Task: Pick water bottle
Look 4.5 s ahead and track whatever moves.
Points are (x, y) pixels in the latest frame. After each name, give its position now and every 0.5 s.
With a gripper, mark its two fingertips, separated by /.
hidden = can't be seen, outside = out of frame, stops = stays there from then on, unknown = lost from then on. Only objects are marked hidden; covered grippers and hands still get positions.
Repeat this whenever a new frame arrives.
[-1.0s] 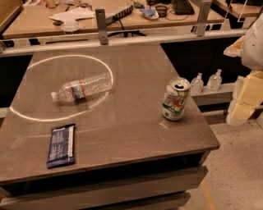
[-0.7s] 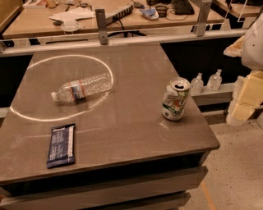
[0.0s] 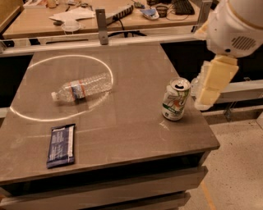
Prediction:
clear plastic water bottle: (84, 88) (84, 88) (84, 88) (84, 88) (84, 88) (84, 88) (84, 88) (84, 88) (86, 87) (96, 72)
robot gripper: (201, 107)/(200, 84) (164, 101)/(163, 78) (134, 98)/(133, 75) (130, 95)/(128, 72) (123, 92)/(122, 70) (113, 95)/(111, 72) (104, 97)/(103, 74) (100, 96)/(99, 76) (101, 93)/(100, 78) (111, 80)/(111, 65)

